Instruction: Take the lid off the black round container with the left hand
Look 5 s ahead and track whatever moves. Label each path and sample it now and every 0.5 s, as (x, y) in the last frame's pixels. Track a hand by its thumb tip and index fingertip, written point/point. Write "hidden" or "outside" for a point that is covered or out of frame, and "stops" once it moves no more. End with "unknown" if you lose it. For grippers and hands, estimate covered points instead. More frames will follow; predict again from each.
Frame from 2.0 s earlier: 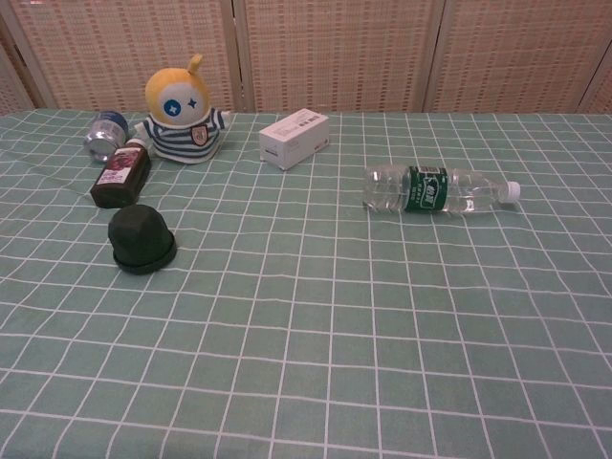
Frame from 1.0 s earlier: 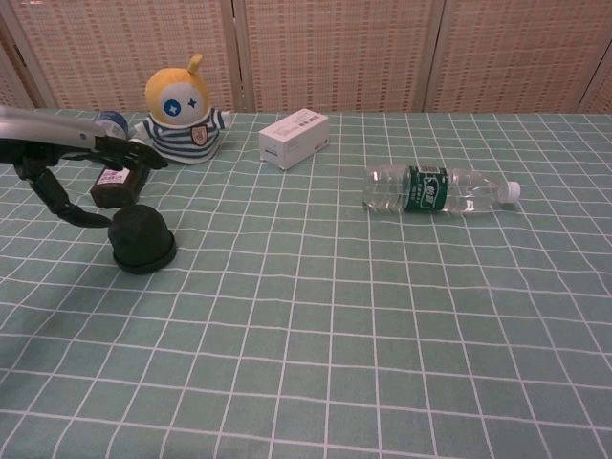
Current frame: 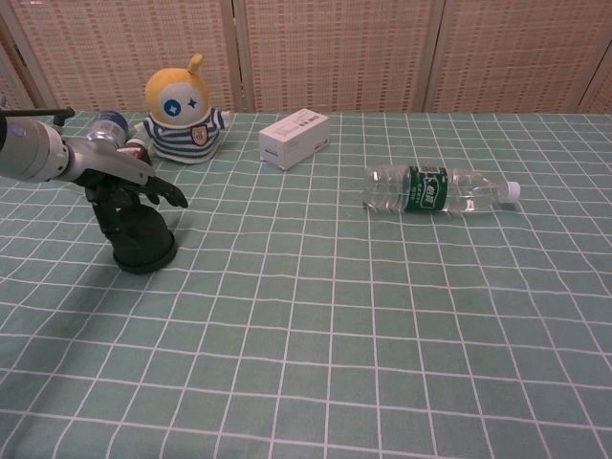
black cup-shaped lid: (141, 236) (141, 236) (140, 237) (135, 239) (142, 203) (120, 65) (105, 40) (107, 162) (69, 149) (0, 128) (89, 164)
black round container base: (145, 251) (145, 251) (144, 253) (141, 255) (154, 217) (147, 69) (139, 43) (124, 174) (79, 160) (0, 135) (104, 177)
five-fingered robot hand: (134, 249)/(186, 206) (128, 255)/(175, 214) (126, 261)/(165, 228) (118, 262)/(161, 229) (129, 227)/(170, 190) (121, 103)/(140, 69) (109, 65)/(123, 45) (94, 184)/(129, 142) (52, 172)/(104, 132) (0, 153)/(2, 100) (78, 189)/(120, 142)

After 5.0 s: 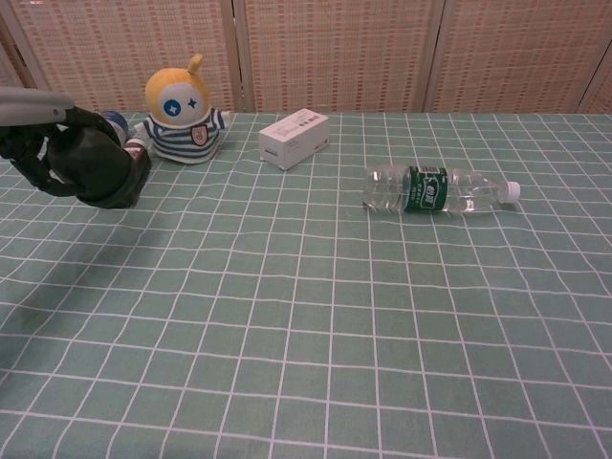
black cup-shaped lid: (89, 164) (109, 246) (115, 249) (111, 251) (110, 251) (112, 251) (112, 250) (113, 250) (116, 228) (74, 212) (44, 228)
black round container base: (104, 177) (123, 261) (125, 264) (121, 263) (119, 262) (120, 263) (120, 263) (120, 262) (127, 246) (135, 245) (137, 245)
small white die: hidden hidden hidden hidden hidden hidden hidden hidden (121, 264) (136, 257) (140, 255)
five-fingered robot hand: (78, 189)/(120, 142) (93, 269)/(145, 230) (96, 273)/(149, 235) (93, 274)/(148, 229) (92, 275)/(153, 220) (91, 272)/(151, 217) (89, 265)/(147, 210) (88, 264)/(136, 225) (94, 241)/(136, 199) (50, 226)/(93, 187) (20, 241)/(65, 202)

